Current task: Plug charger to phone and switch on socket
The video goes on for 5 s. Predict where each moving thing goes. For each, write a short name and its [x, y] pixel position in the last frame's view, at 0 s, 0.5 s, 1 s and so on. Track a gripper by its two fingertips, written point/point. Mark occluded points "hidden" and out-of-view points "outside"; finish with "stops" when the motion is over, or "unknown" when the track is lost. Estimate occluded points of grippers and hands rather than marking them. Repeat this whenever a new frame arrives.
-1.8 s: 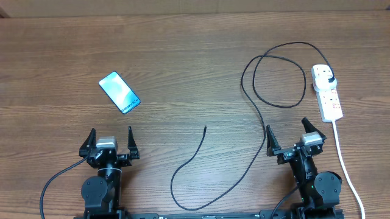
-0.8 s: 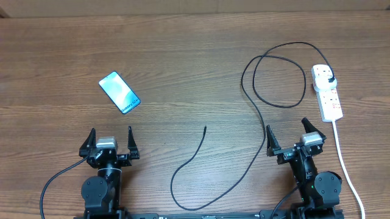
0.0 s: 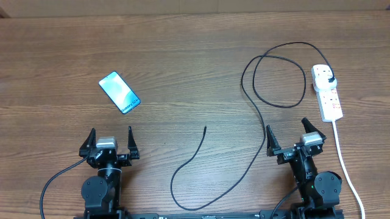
robot's left gripper: [96, 130]/[130, 128] [96, 130]/[130, 128] [96, 130]/[130, 128] [96, 130]/[130, 128] [96, 130]/[130, 128] [94, 132]/[129, 130] [81, 127]/[120, 126] [73, 110]/[114, 109] [75, 96]/[114, 91] [90, 95]/[125, 91] [111, 98]/[124, 96]

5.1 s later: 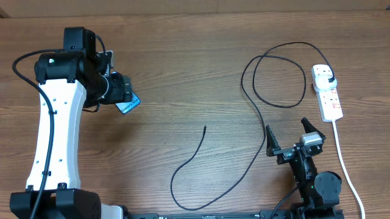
robot's left gripper: [105, 100]/[133, 96] [104, 102]/[136, 94] [102, 103]/[132, 89] [104, 104]/[131, 91] [102, 102]/[127, 88] [106, 101]/[129, 87] [107, 98]/[129, 83] stops

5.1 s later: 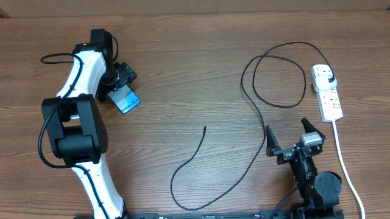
robot's left gripper: [108, 99]/[129, 82] [109, 102]/[130, 86] [110, 104]/[130, 88] [110, 104]/[130, 87] [111, 109]/[131, 92] [111, 111]/[131, 95] [109, 106]/[130, 89] stops

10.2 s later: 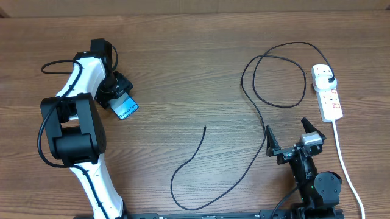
blue-screen smartphone: [117, 98] [117, 98] [115, 94] [120, 86] [137, 77] [163, 77] [186, 76] [191, 74] stops
robot's left gripper: [111, 106]/[126, 94] [111, 106]/[126, 94] [109, 105]/[124, 92] [112, 92]/[127, 78] [137, 84]/[148, 67] [165, 85]/[175, 66] [187, 83]/[194, 62] [189, 82]/[195, 59] [191, 79]/[195, 55] stops

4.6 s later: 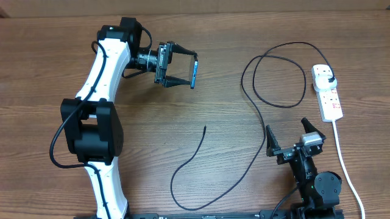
blue-screen smartphone: [194, 72] [193, 72] [193, 72] [193, 72] [193, 72] [193, 72] [193, 72] [186, 78] [178, 83] [171, 86] [171, 86]
robot's left gripper: [191, 79]/[195, 54] [191, 80]/[195, 56] [191, 80]/[195, 56] [191, 80]/[195, 56] [191, 80]/[195, 56] [191, 80]/[195, 56] [191, 80]/[195, 56] [186, 87]/[193, 64] [175, 95]/[186, 75] [170, 97]/[182, 79] [170, 97]/[181, 79]

